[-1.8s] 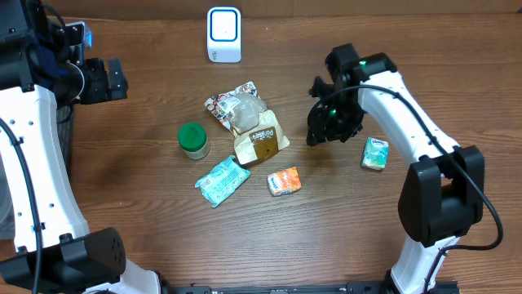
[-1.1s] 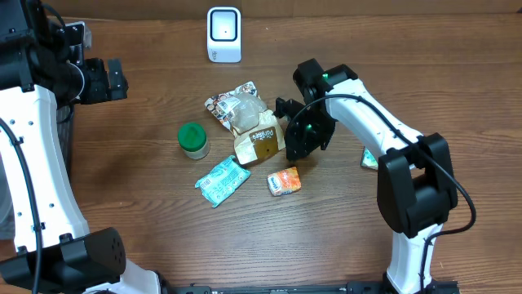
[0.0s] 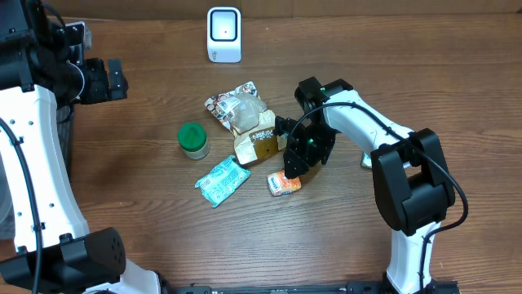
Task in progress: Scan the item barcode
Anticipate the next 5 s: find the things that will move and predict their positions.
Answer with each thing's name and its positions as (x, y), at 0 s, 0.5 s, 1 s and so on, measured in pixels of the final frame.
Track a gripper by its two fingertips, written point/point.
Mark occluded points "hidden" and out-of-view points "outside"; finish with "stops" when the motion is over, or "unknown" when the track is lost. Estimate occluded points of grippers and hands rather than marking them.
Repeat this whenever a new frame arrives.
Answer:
orange tissue pack: (284, 181) (284, 181) (284, 181) (284, 181) (284, 181) (284, 182) (285, 180) (285, 172) (298, 163) (314, 155) (320, 154)
robot's right gripper: (289, 178)/(299, 168) (288, 176)/(298, 166) (285, 173)/(295, 162) (284, 172)/(294, 162) (284, 173)/(294, 162) (283, 172)/(293, 162) (287, 177)/(291, 173) (292, 171)/(292, 171) (323, 132)/(324, 132) (330, 149)/(331, 149) (327, 157)/(332, 160)

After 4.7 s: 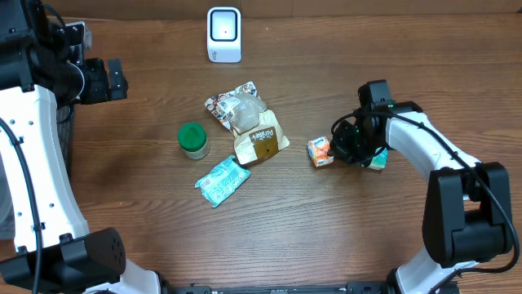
orange tissue pack: (321, 152) (320, 155) (320, 156) (320, 156) (320, 156) (321, 157) (319, 159) (318, 159) (318, 159) (318, 159) (311, 162)
robot's right gripper: (330, 156)/(330, 156) (325, 159)/(335, 164) (323, 156)/(341, 163) (322, 156)/(340, 160) (320, 152)/(337, 154) (322, 159)/(329, 159) (323, 161)/(323, 161) (321, 160)/(324, 160) (322, 165)/(330, 166) (321, 163)/(327, 164) (316, 166)/(316, 166)

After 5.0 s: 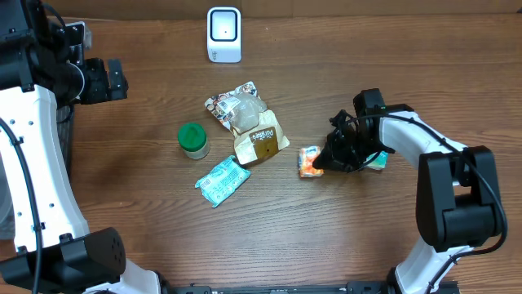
orange tissue pack: (311, 162) (305, 135) (301, 119) (300, 119) (299, 123) (305, 123) (308, 123) hidden hidden (231, 33) (230, 33)
robot's right gripper: (316, 166)/(316, 166) (305, 132)/(305, 132) (306, 129)/(306, 129) (306, 129)/(306, 129) (304, 132)/(304, 132) (304, 141)/(304, 141) (320, 94)/(320, 94) (296, 23)/(296, 23) (239, 15)/(239, 15) (235, 37)/(235, 37) (233, 35)/(233, 35)

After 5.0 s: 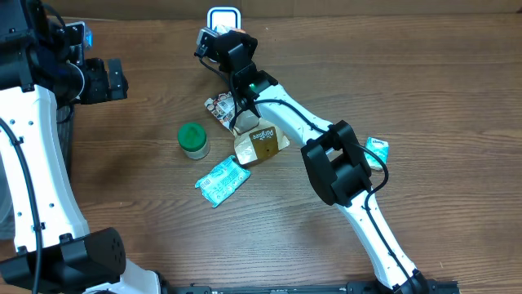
orange tissue pack: (230, 33) (224, 21) (228, 19) hidden hidden (329, 71) (343, 139) (357, 147) (365, 152) stops
teal tissue pack: (375, 154) (375, 154) (375, 154) hidden hidden (375, 154) (375, 154) (383, 155) (388, 156) stops
robot's right gripper: (233, 35)/(233, 35) (228, 26)/(228, 26) (232, 22)/(232, 22) (232, 24)/(232, 24) (266, 28)/(266, 28) (333, 98)/(333, 98) (349, 143)/(349, 143) (371, 153)/(377, 156) (367, 130)/(397, 140) (312, 87)/(342, 94) (264, 112)/(285, 114)

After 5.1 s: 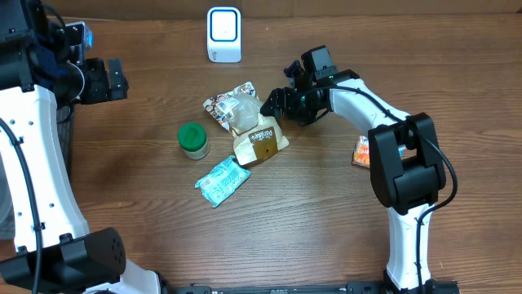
brown and beige snack bag with clear window: (246, 123) (241, 127) (250, 123) (280, 122) (263, 145) (263, 147) (260, 150) (266, 144) (274, 131) (282, 116) (276, 90)
light blue wipes packet: (223, 181) (223, 181) (223, 181) (222, 181) (214, 183) stops
robot's right gripper: (262, 113)/(282, 115) (250, 128)/(261, 129) (264, 125)/(266, 125) (284, 124)/(284, 124) (271, 149)/(283, 152) (286, 131)/(305, 138) (262, 148)/(272, 151) (269, 148)/(269, 148) (282, 119)/(282, 119) (290, 125)/(290, 125) (274, 42)/(274, 42)

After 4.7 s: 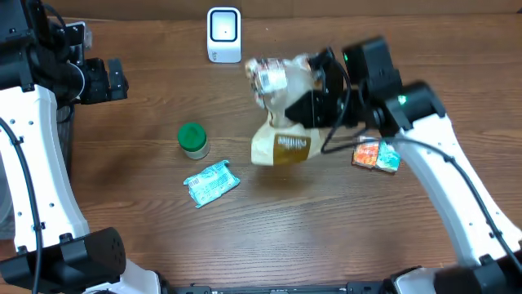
brown and beige snack bag with clear window: (285, 110) (271, 76) (257, 42) (250, 19) (248, 15) (262, 18) (300, 51) (344, 101) (366, 121) (371, 119) (372, 119)
robot's right gripper: (290, 121)/(290, 121) (259, 9)/(260, 8) (249, 6)/(249, 6) (252, 16)/(252, 16) (245, 11)/(245, 11) (251, 22)/(251, 22) (315, 49)/(315, 49) (361, 104)/(361, 104) (368, 124)/(388, 132) (336, 99)/(358, 104) (266, 130)/(289, 127)

